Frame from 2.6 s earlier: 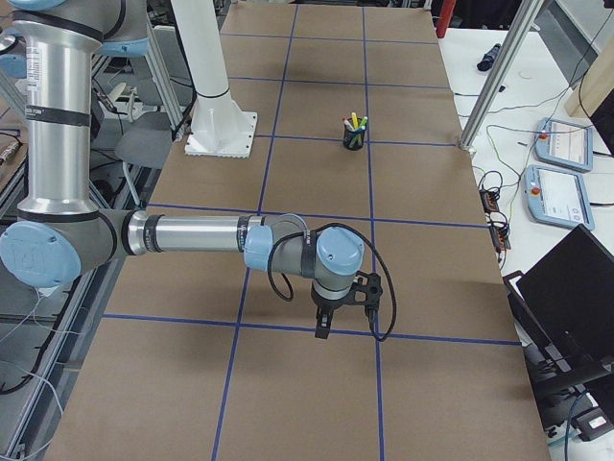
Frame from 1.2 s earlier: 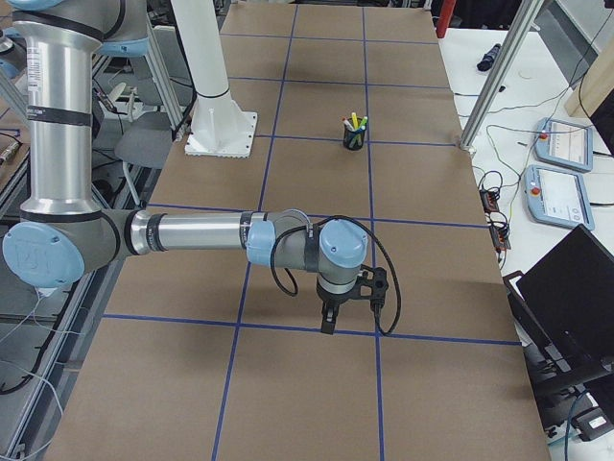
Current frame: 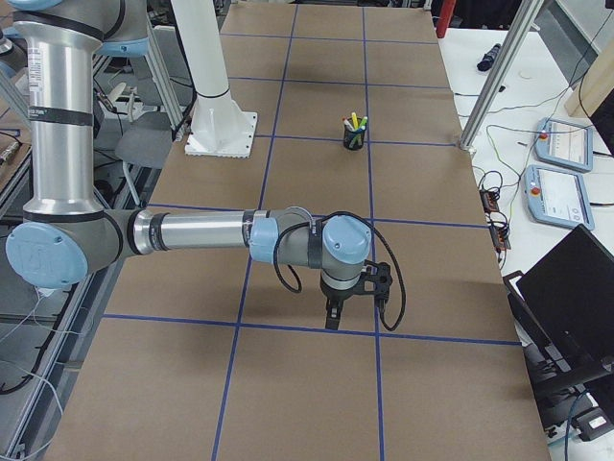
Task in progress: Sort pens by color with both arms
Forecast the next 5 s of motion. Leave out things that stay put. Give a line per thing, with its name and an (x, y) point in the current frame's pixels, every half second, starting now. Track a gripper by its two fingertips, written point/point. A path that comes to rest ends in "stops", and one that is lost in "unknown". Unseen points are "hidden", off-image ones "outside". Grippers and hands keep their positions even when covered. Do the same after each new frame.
robot's left gripper: outside outside/(359, 1) outside/(363, 7) (378, 1)/(372, 9) (380, 24)/(369, 30) (372, 58)/(359, 65) (374, 71)/(362, 78) stops
robot's right gripper: (336, 287)/(331, 321) (339, 280)/(335, 314) (342, 275)/(338, 309) (346, 272)/(341, 306) (346, 267)/(341, 301) (347, 265)/(342, 300) (352, 253)/(345, 286) (375, 189)/(364, 216) (379, 142)/(368, 165) (381, 130)/(368, 150) (382, 120)/(369, 138)

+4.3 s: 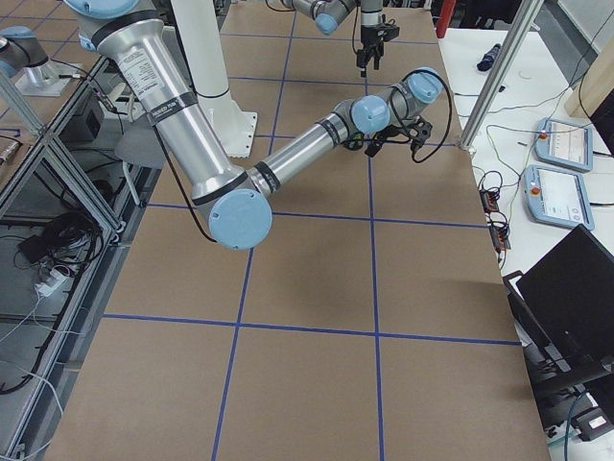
robot's right gripper: (380, 132)/(368, 154) (380, 123)/(368, 142) (381, 119)/(370, 136) (381, 108)/(371, 124) (373, 112)/(364, 127) (368, 116)/(359, 130) (368, 124)/(361, 136) (366, 124)/(360, 135) (363, 125)/(357, 134) (361, 127)/(359, 132) (365, 124)/(364, 127)

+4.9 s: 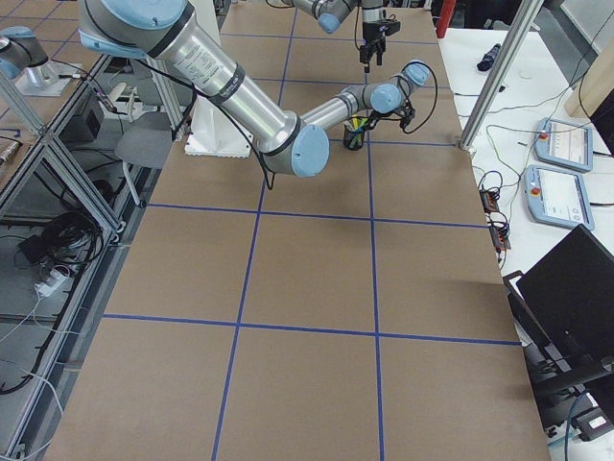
blue pen: (357, 134) (370, 118) (382, 102) (401, 101) (425, 114) (448, 128) (445, 133) (433, 137) (424, 142) (416, 147) (412, 151)
robot's right gripper: (365, 125)/(363, 128) (369, 107)/(368, 111) (382, 89)/(380, 93) (410, 83)/(409, 87) (442, 96)/(441, 100) (448, 117)/(447, 121) (428, 132)/(428, 135) (420, 130)/(420, 134) (416, 132)/(416, 135) (408, 140)/(408, 143) (406, 135)/(406, 142)

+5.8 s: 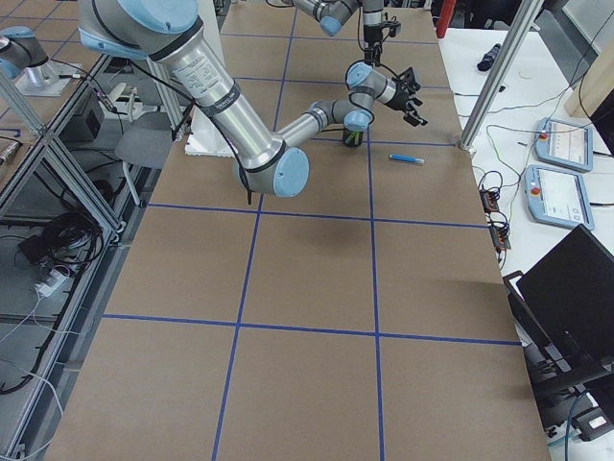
white marker with red cap: (350, 129) (350, 129) (350, 129) (350, 129) (350, 129) (350, 129) (350, 127) (350, 126) (341, 108) (352, 96) (372, 88)
robot's left gripper: (377, 68)/(371, 75) (370, 74)/(366, 82) (357, 84)/(354, 94) (352, 99)/(349, 112) (346, 109)/(343, 121) (344, 113)/(342, 122) (343, 115)/(342, 121) (342, 115)/(342, 117) (331, 98)/(331, 100) (318, 77)/(318, 80) (345, 74)/(345, 76)
robot's right gripper: (421, 105)/(425, 123) (443, 109)/(449, 129) (444, 138)/(450, 160) (441, 146)/(447, 168) stops

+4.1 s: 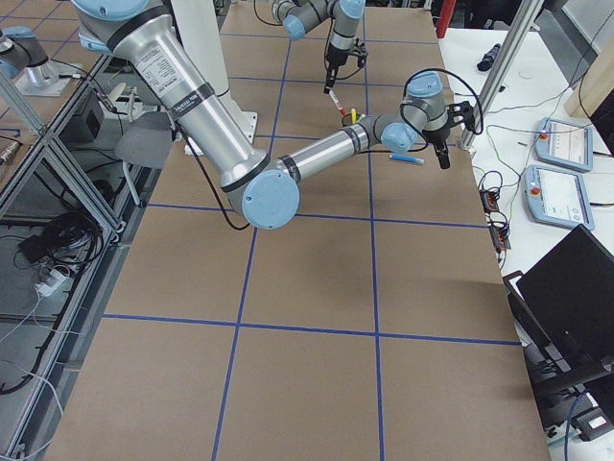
white marker with red cap: (338, 103) (357, 94) (376, 86) hidden hidden hidden hidden hidden (413, 146) stops
robot's left gripper: (326, 91)/(326, 93) (320, 76)/(320, 79) (356, 74)/(356, 76) (393, 81)/(393, 83) (407, 101)/(408, 103) (403, 118)/(404, 120) (402, 127)/(402, 130) (404, 129)/(404, 132) (404, 124)/(405, 134) (413, 109)/(416, 121) (426, 85)/(429, 95)
robot's right gripper: (440, 146)/(446, 167) (439, 145)/(445, 167) (440, 144)/(445, 166) (440, 143)/(446, 165) (440, 144)/(446, 166) (440, 144)/(446, 166) (440, 145)/(446, 167) (442, 146)/(448, 168) (442, 147)/(448, 168) (442, 144)/(448, 166) (434, 133)/(439, 156)

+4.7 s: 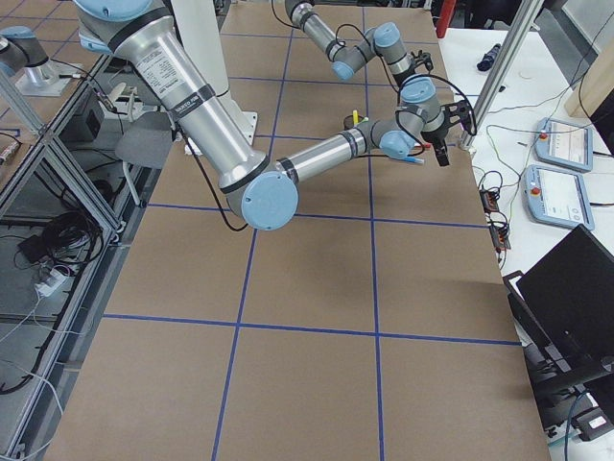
robot's left gripper: (419, 101)/(422, 113) (427, 76)/(429, 86) (430, 59)/(431, 68) (426, 48)/(427, 55) stops
robot's right gripper: (441, 141)/(446, 164) (427, 125)/(432, 148) (401, 104)/(405, 125) (383, 101)/(387, 120) (376, 103)/(379, 121) (372, 99)/(375, 115) (363, 108)/(367, 122) (362, 117)/(365, 126) stops

